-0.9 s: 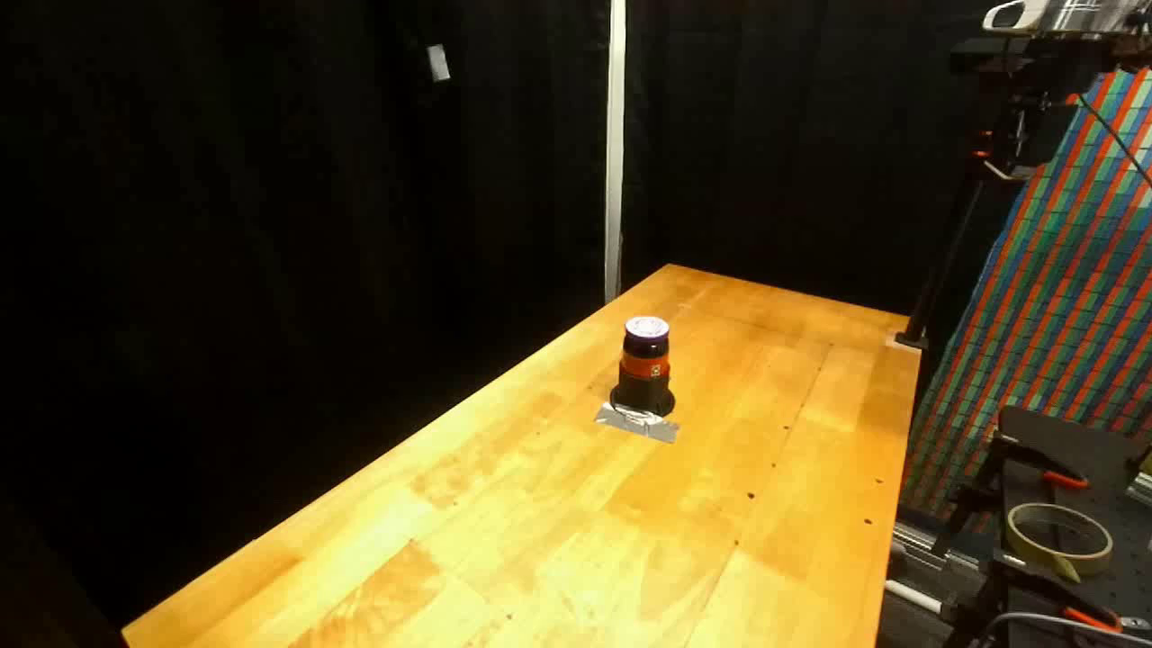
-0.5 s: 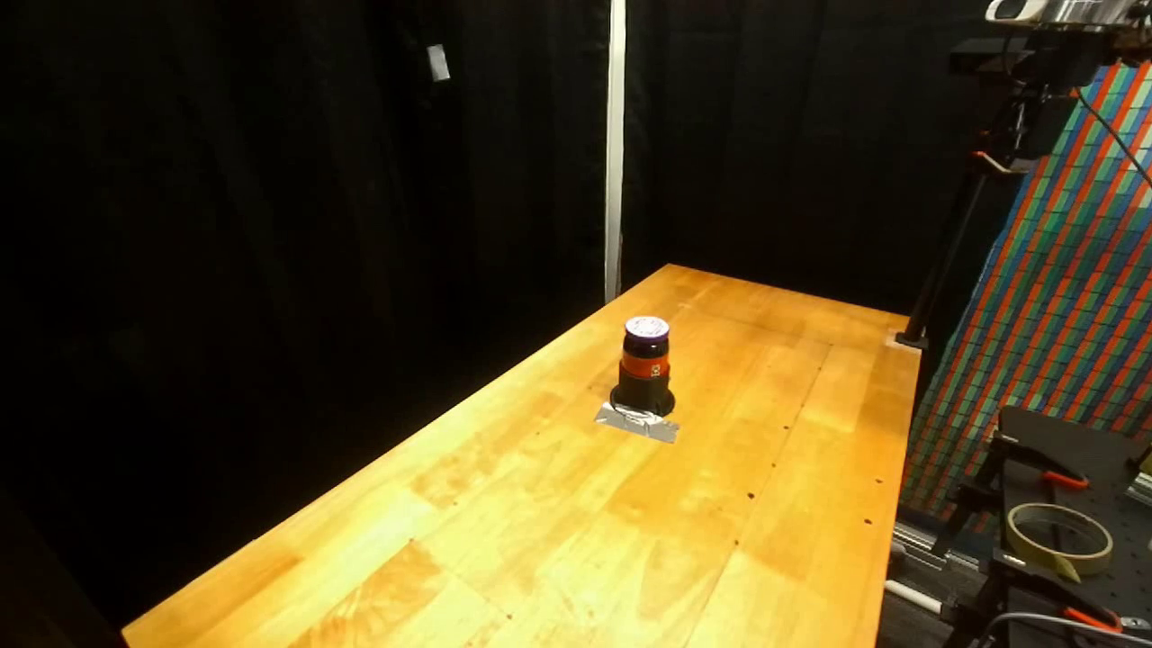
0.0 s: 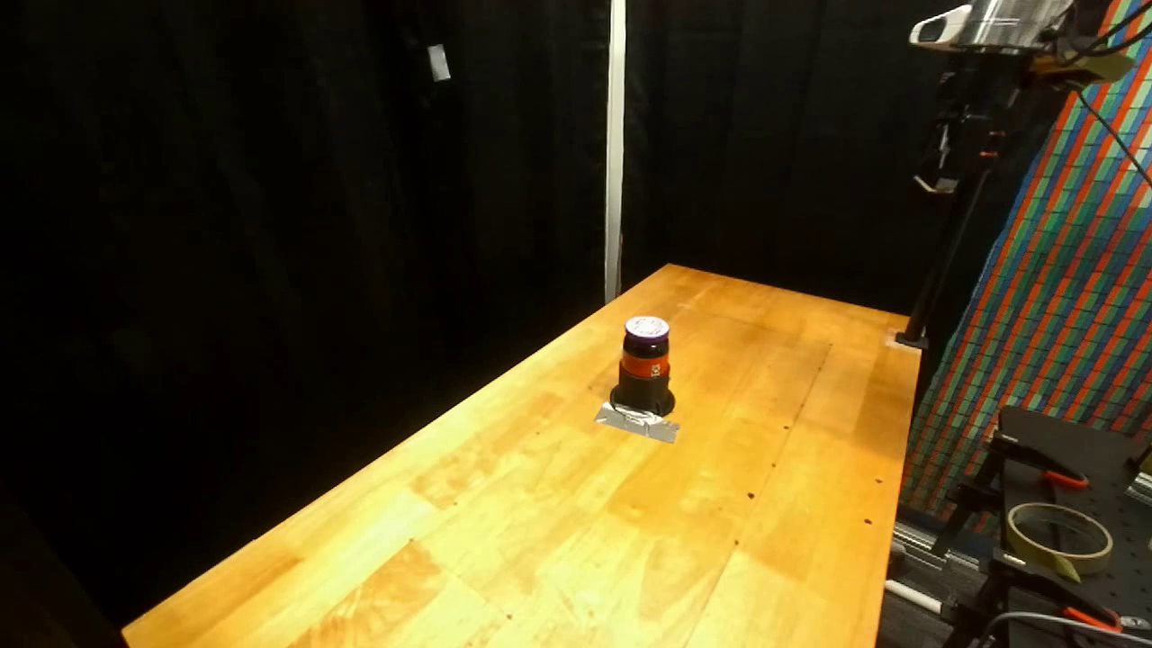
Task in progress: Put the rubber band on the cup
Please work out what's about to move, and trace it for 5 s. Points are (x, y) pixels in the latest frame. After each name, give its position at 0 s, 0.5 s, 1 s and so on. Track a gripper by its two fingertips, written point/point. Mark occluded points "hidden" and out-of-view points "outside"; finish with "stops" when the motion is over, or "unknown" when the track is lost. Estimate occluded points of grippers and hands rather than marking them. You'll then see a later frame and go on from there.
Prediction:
thin rubber band: (925, 184) (800, 229) (700, 264) (636, 290) (625, 311) (624, 325) (631, 333) (646, 340) (653, 347) stops
gripper: (920, 195)/(934, 208) (805, 231)/(800, 249) (706, 261)/(693, 278) (651, 278)/(638, 293) (637, 297)/(625, 312) (636, 318)/(625, 334) (641, 325)/(630, 345) (662, 336)/(653, 360) (693, 341)/(685, 369) (682, 359)/(677, 374) (697, 363)/(694, 371)

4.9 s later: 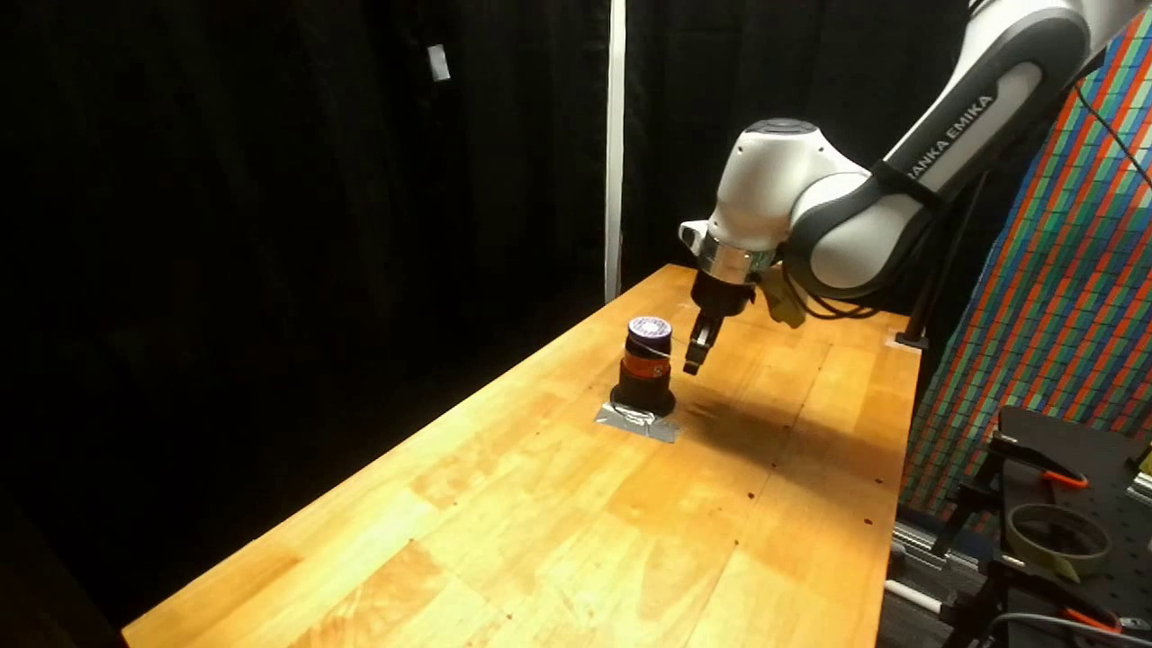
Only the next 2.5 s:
gripper: (691, 365)/(689, 372) (699, 339)/(696, 347) (705, 339)/(701, 346) (715, 345)/(710, 353) (723, 338)/(718, 346) (767, 332)/(754, 359)

